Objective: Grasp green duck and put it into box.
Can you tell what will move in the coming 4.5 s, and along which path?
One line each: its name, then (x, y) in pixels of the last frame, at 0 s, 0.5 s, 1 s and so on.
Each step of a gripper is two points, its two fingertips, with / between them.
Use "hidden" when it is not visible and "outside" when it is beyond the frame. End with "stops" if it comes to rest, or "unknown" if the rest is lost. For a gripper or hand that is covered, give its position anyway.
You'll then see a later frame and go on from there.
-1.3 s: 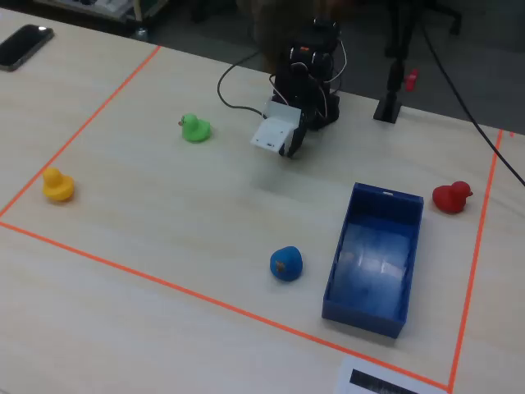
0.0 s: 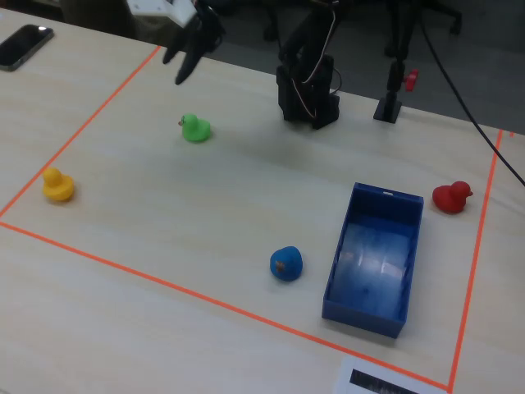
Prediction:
green duck: (195, 128) (196, 128) (198, 128) (200, 129) (200, 132) (269, 165) (364, 213) (372, 237) (367, 236) (363, 235)
black robot gripper: (177, 84)/(165, 63) (158, 109)/(154, 84) (188, 136)/(181, 112) (201, 144)/(193, 121) (202, 144)/(197, 126) (273, 171)/(264, 161) (373, 216)/(355, 211) (385, 231)/(356, 229) (341, 200)/(322, 199) (297, 169)/(287, 169)

